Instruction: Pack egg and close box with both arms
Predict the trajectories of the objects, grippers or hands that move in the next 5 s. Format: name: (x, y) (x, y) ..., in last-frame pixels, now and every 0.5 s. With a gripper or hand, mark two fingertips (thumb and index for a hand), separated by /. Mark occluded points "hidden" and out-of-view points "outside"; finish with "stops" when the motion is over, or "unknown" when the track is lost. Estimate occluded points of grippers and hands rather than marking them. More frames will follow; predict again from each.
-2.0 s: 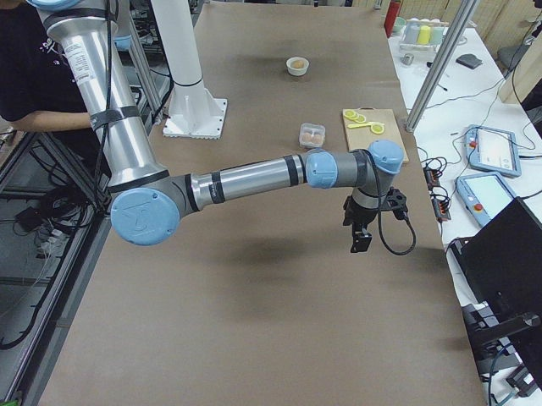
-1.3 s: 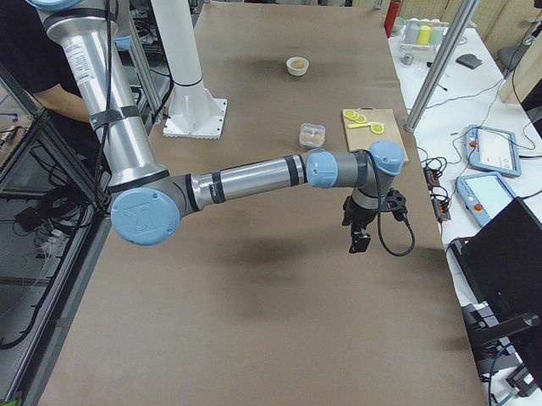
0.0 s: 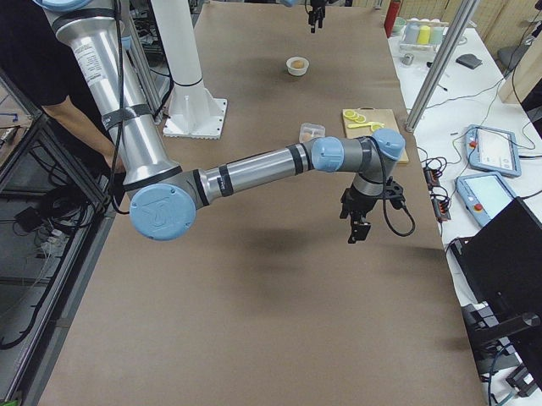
robot's left gripper: (321, 32)/(314, 36) (312, 46)/(304, 50) (307, 54)/(300, 58) (305, 59)/(298, 63) (304, 60)/(298, 64) (304, 61)/(298, 64) (302, 63)/(296, 67) (302, 64)/(296, 67) (301, 66)/(296, 69) stops

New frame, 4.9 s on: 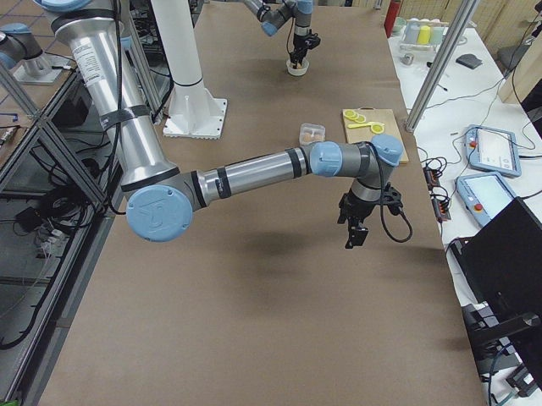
brown egg: (297, 64) (300, 62) (303, 60) (308, 59) (321, 65) (328, 75) (326, 87) (322, 94) (322, 101) (323, 107) (323, 113)
robot's left gripper: (300, 69)/(296, 72) (300, 68)/(296, 71) (302, 63)/(297, 66) (312, 62)/(308, 64) (325, 66)/(322, 68) (335, 77)/(333, 78) (328, 92)/(326, 92) (325, 98)/(323, 97) (327, 105)/(326, 105) (328, 110)/(327, 111) (327, 115)/(325, 116)

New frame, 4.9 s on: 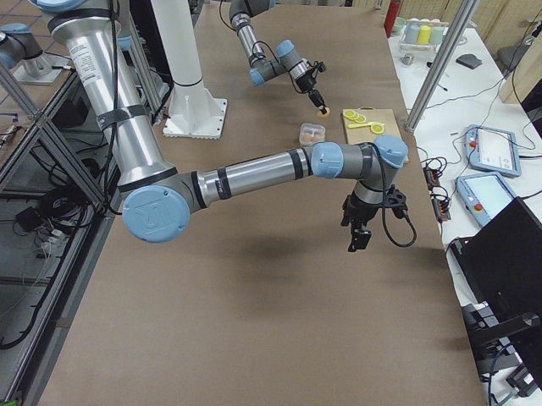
brown egg: (324, 113) (319, 118) (314, 124) (311, 129) (310, 133) (310, 133) (310, 133) (310, 133) (310, 133) hidden hidden
robot's left gripper: (327, 114)/(326, 116) (323, 118)/(322, 120) (318, 122)/(316, 124) (314, 123)/(312, 125) (317, 120)/(313, 123) (336, 102)/(332, 105) (347, 66)/(345, 69) (347, 34)/(344, 39) (344, 29)/(341, 34) (345, 26)/(341, 31) (344, 24)/(340, 29)
robot's right gripper: (344, 227)/(351, 251) (344, 227)/(351, 251) (344, 227)/(351, 251) (344, 228)/(351, 251) (344, 228)/(351, 251) (345, 224)/(352, 248) (344, 212)/(352, 235) (341, 188)/(350, 211) (331, 175)/(344, 195) (317, 169)/(327, 180) (311, 150)/(319, 157)

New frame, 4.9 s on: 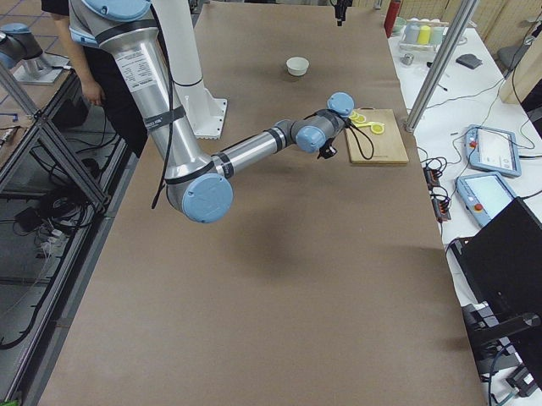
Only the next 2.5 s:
human hand on the left: (104, 98)/(100, 105) (109, 114)/(106, 121) (113, 129)/(112, 137) (103, 153)/(103, 161) (114, 145)/(113, 152) (125, 136)/(123, 143)
robot's left gripper: (344, 25)/(340, 29) (342, 24)/(339, 28) (342, 24)/(338, 29) (341, 23)/(338, 28) (342, 12)/(339, 16) outside/(338, 3)
robot's right gripper: (312, 152)/(320, 160) (307, 142)/(316, 148) (307, 130)/(317, 135) (312, 127)/(322, 134) (333, 149)/(349, 165) (356, 180)/(369, 202)

